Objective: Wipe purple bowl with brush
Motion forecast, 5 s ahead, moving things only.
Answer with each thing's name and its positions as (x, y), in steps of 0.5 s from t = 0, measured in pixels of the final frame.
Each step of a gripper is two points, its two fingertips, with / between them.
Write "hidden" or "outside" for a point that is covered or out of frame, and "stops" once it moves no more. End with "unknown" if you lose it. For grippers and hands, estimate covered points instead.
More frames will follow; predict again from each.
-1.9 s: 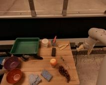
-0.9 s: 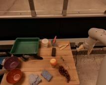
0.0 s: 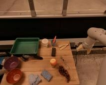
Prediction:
robot's right gripper: (77, 51)/(87, 53) (74, 51)/(83, 51) (67, 50)/(76, 49) (55, 50)/(62, 45) (52, 50)/(59, 45) (51, 51)/(57, 45) (43, 52)/(46, 45) (38, 54)/(41, 47) (37, 56)/(39, 48) (37, 59)/(39, 53) (34, 60)/(36, 53)

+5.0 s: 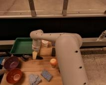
black-handled dish brush: (32, 58) (32, 57) (32, 56) (32, 56) (32, 56) (32, 56) (32, 56) (32, 56) (32, 56) (33, 56) (34, 57)
robot's right gripper: (34, 60)/(36, 53) (34, 60)/(37, 54) (36, 60)/(38, 55) (36, 60)/(39, 55) (37, 59)/(40, 53) (37, 58)/(40, 52) (36, 59)/(40, 53) (36, 60)/(40, 54) (37, 59)/(39, 55) (38, 57)/(38, 57) (39, 54)/(39, 54)

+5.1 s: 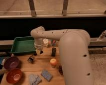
black-handled dish brush: (35, 57) (37, 54) (37, 50) (34, 50) (31, 50) (28, 50) (29, 51) (29, 50) (28, 49) (21, 46) (15, 47)
robot's right gripper: (39, 54)/(39, 53) (41, 49)/(41, 48) (40, 45)/(40, 44) (34, 41)/(34, 41) (25, 40)/(25, 39) (28, 44)/(28, 43) (29, 44)/(29, 43) (29, 44)/(30, 43) (28, 43)/(28, 42) (20, 39)/(20, 39) (10, 42)/(10, 41)

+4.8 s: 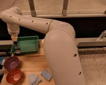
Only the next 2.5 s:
black-handled dish brush: (17, 47) (13, 48) (11, 50) (9, 52) (7, 56) (7, 60)
robot's right gripper: (14, 40)/(14, 39) (10, 42)/(10, 41) (10, 43)/(10, 42) (7, 47)/(7, 46) (3, 49)/(3, 48) (3, 53)/(3, 52)

